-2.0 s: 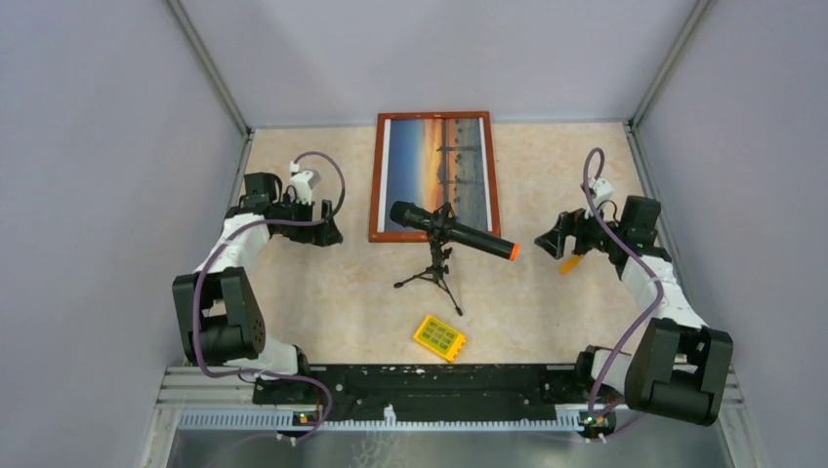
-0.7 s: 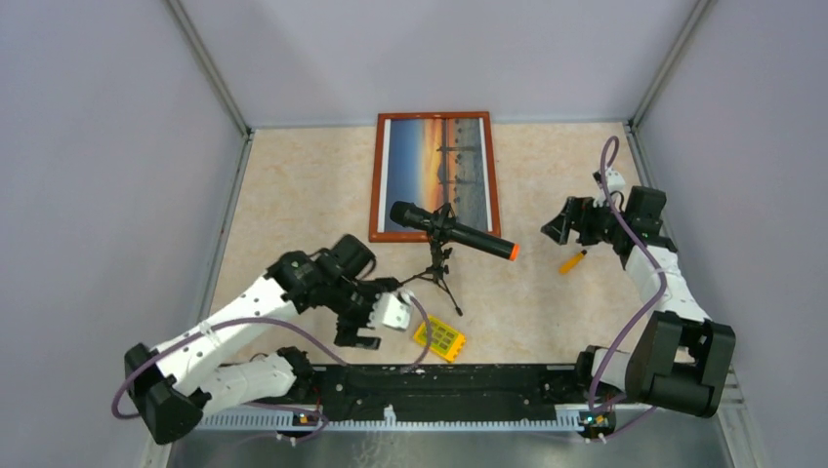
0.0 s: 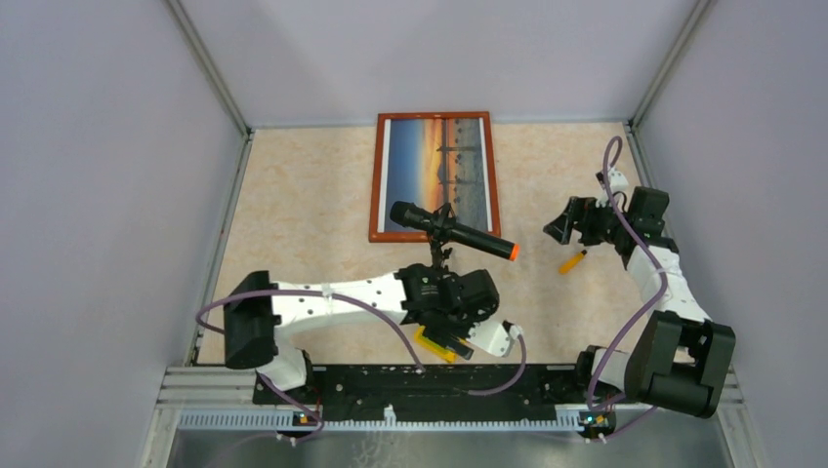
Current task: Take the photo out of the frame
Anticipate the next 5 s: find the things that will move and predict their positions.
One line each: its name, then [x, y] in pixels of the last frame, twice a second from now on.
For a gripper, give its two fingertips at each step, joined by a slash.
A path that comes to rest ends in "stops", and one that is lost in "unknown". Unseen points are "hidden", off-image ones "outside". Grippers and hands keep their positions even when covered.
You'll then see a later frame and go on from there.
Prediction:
black microphone on tripod: [446, 244] [446, 244] [446, 244] [431, 244] [406, 244] [368, 243] [321, 238] [280, 223] [248, 207] [235, 195] [232, 193]
robot's left gripper: [462, 294]/[446, 329] [465, 278]/[449, 310] [454, 264]/[440, 296] [441, 265]/[428, 295] [410, 269]/[399, 298] [373, 269]/[365, 298] [334, 262]/[327, 290] [298, 248]/[292, 276] [262, 228]/[258, 255] [256, 218]/[253, 247] [310, 235]/[304, 266]

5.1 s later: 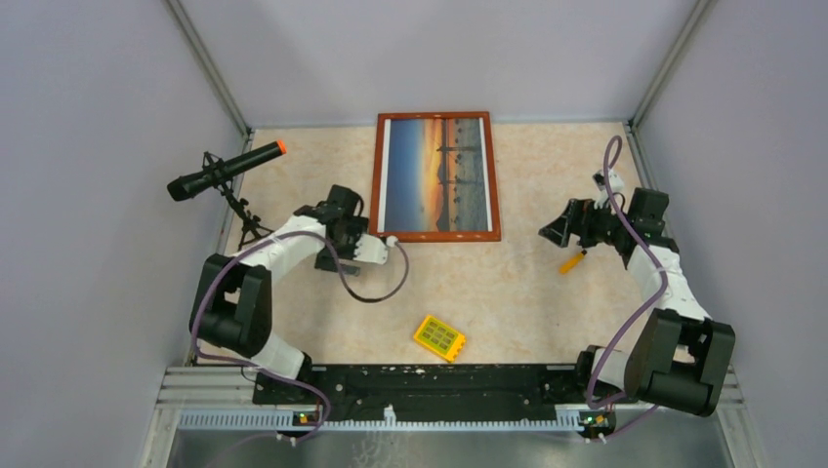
wooden picture frame with sunset photo: [435, 177] [435, 177] [435, 177] [436, 184] [430, 195] [419, 197] [417, 200] [416, 201] [435, 205] [450, 213] [448, 219]
robot's left gripper: [335, 232]/[328, 264] [425, 198]/[428, 228] [451, 229]/[454, 253] [452, 244]/[452, 249] [414, 261]/[411, 266] [385, 239]/[374, 265] [366, 237]/[373, 272] [348, 264]/[360, 292] [360, 241]/[372, 266] [363, 227]/[373, 253] [437, 239]/[437, 271]
robot's right gripper: [542, 230]/[566, 227] [544, 222]/[568, 219] [542, 224]/[566, 221] [542, 224]/[565, 221] [539, 220]/[564, 215] [515, 166]/[542, 158] [482, 162]/[507, 154] [485, 173]/[503, 166] [514, 203]/[526, 199] [533, 246]/[546, 242] [514, 256]/[527, 255]

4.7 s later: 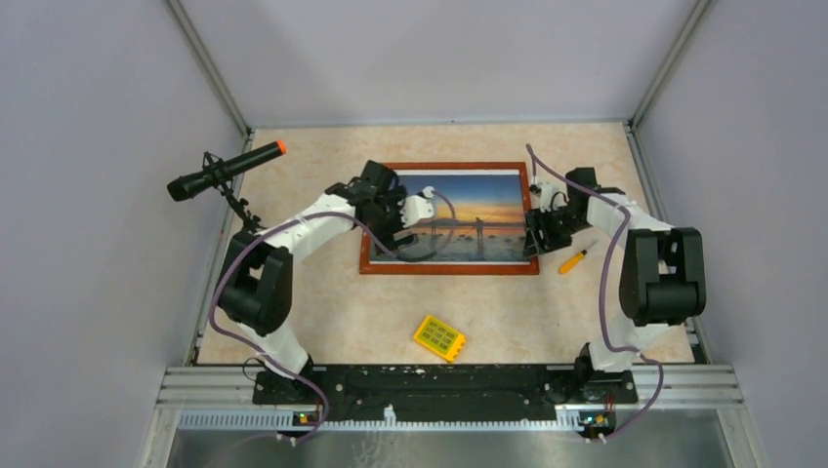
wooden picture frame with sunset photo: [449, 219] [448, 219] [448, 219] [450, 221] [451, 221] [453, 223] [454, 223] [466, 203] [486, 157] [465, 141] [448, 131]
robot's left gripper: [390, 220]/[397, 251] [444, 251]/[443, 281] [456, 263]/[453, 285] [458, 273]/[458, 273] [460, 272]/[460, 273] [462, 272]/[462, 273] [462, 275]/[461, 276] [464, 236]/[465, 273] [425, 196]/[439, 233] [399, 182]/[419, 219] [372, 186]/[396, 217]
robot's right gripper: [523, 256]/[537, 252] [516, 246]/[533, 246] [523, 238]/[546, 241] [521, 239]/[542, 243] [521, 240]/[539, 247] [514, 240]/[522, 252] [511, 240]/[513, 246] [519, 215]/[521, 218] [543, 161]/[546, 163] [545, 111]/[551, 109] [492, 159]/[496, 153]

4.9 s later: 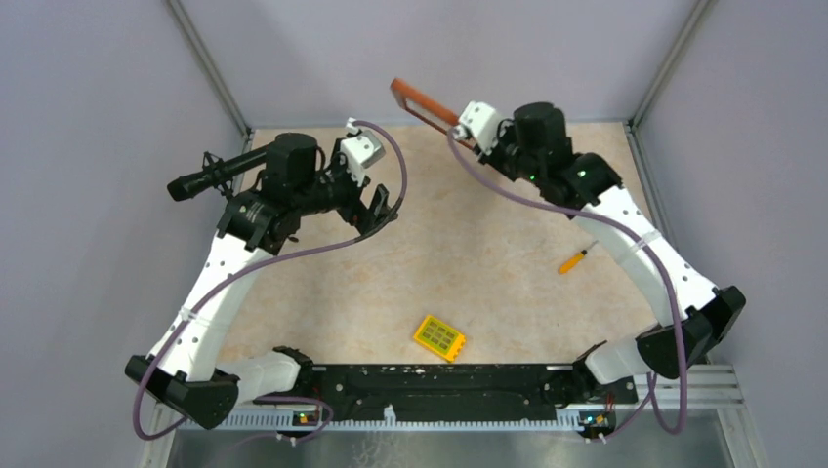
wooden picture frame with sunset photo: [448, 128] [450, 152] [451, 176] [455, 196] [455, 200] [455, 200] [453, 209] [451, 218] stops
orange-handled screwdriver: [577, 259] [577, 259] [577, 259] [577, 259] [577, 259] [577, 259] [577, 259] [577, 259] [577, 259] [571, 256] [554, 247]
robot's left gripper: [373, 183]/[397, 214] [368, 206]/[390, 237] [371, 214]/[392, 242] [376, 214]/[396, 241] [383, 218]/[402, 243] [415, 219]/[432, 245] [404, 222]/[419, 250] [401, 242]/[412, 273] [409, 237]/[425, 266] [407, 223]/[425, 253] [407, 226]/[426, 255]
robot's right gripper: [497, 152]/[501, 146] [479, 205]/[481, 199] [473, 216]/[475, 210] [466, 276]/[473, 247] [474, 242]/[497, 214] [516, 229]/[546, 215] [526, 239]/[557, 228] [549, 245]/[581, 237] [580, 236]/[605, 236] [565, 253]/[584, 258] [551, 240]/[552, 240]

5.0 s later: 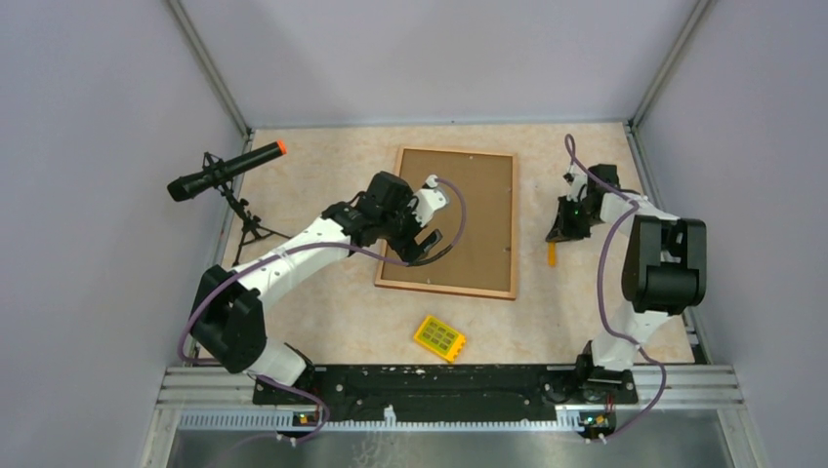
orange-handled screwdriver: [552, 247] [538, 157] [497, 137] [483, 137] [474, 146] [462, 181] [478, 250] [475, 259] [463, 234] [450, 212] [445, 209]
robot's left gripper: [408, 226]/[426, 255] [430, 181]/[450, 203] [469, 164]/[477, 173] [482, 163]/[485, 166] [482, 171]/[483, 171] [455, 208]/[455, 209] [460, 272]/[460, 273] [458, 278]/[457, 279] [436, 224]/[438, 240] [427, 197]/[428, 211] [444, 214]/[441, 225]
robot's right gripper: [551, 239]/[552, 240] [541, 144]/[541, 145] [500, 126]/[500, 126] [485, 127]/[485, 127] [478, 136]/[479, 137] [514, 181]/[539, 157] [491, 250]/[492, 210] [495, 250]/[494, 246] [487, 237]/[487, 237] [472, 215]/[472, 215] [464, 215]/[464, 215]

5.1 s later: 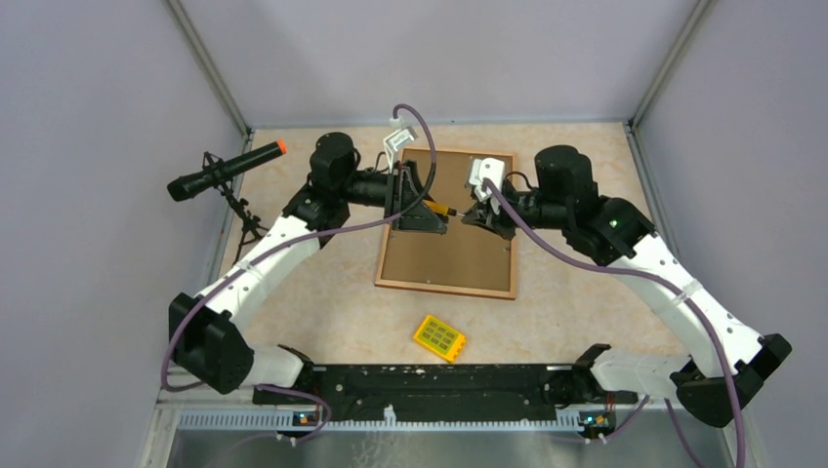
robot's left gripper: [448, 218]/[446, 226] [450, 219]/[450, 224] [450, 219]/[450, 224] [451, 219]/[451, 223] [451, 222]/[451, 226] [448, 222]/[449, 224] [415, 219]/[417, 223] [410, 234]/[412, 238] [447, 248]/[448, 253] [482, 250]/[483, 255] [486, 250]/[487, 254]
robot's right gripper: [463, 217]/[463, 217] [462, 220]/[462, 220] [462, 223]/[462, 223] [463, 228]/[463, 228] [464, 226]/[464, 226] [462, 241]/[470, 208] [500, 220]/[522, 204] [504, 224]/[530, 219] [501, 230]/[518, 228] [501, 230]/[508, 229] [500, 232]/[506, 232]

